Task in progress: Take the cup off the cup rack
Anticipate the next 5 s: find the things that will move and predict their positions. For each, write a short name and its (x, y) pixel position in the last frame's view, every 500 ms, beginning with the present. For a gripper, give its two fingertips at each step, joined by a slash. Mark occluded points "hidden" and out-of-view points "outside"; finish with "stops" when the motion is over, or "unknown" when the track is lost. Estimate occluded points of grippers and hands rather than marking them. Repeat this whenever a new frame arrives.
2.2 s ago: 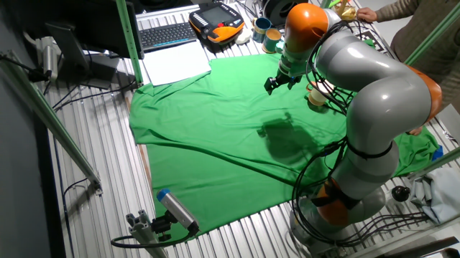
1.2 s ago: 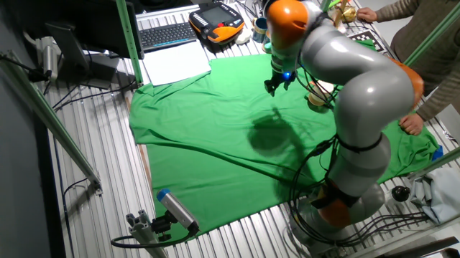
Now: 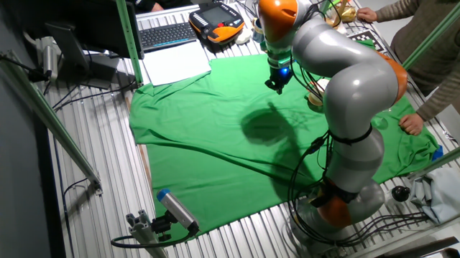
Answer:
gripper: (278, 92)/(278, 92) (278, 92)/(278, 92) (278, 92)/(278, 92) (278, 92)/(278, 92) (277, 92)/(279, 91) (283, 86)/(288, 83) (294, 79)/(299, 76) (302, 76)/(302, 76) (303, 77)/(305, 75) (309, 76)/(313, 72) (309, 78)/(313, 74)

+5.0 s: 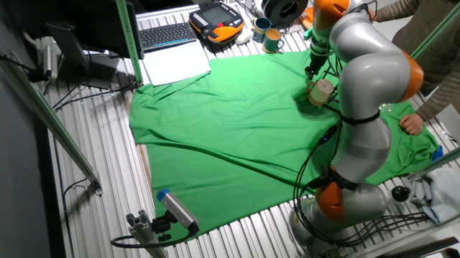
cream mug with orange handle: (320, 92) (320, 92) (320, 92) (320, 93) (321, 90) (323, 85) (324, 80) (317, 84) (302, 96) (296, 102) (292, 108)
gripper: (309, 78)/(314, 74) (308, 83)/(314, 77) (307, 86)/(314, 80) (308, 87)/(313, 83) (310, 84)/(312, 82) (312, 77)/(314, 75) (314, 72)/(316, 70) (307, 75)/(310, 74) (295, 86)/(298, 84) (288, 92)/(291, 91) (285, 97)/(287, 96)

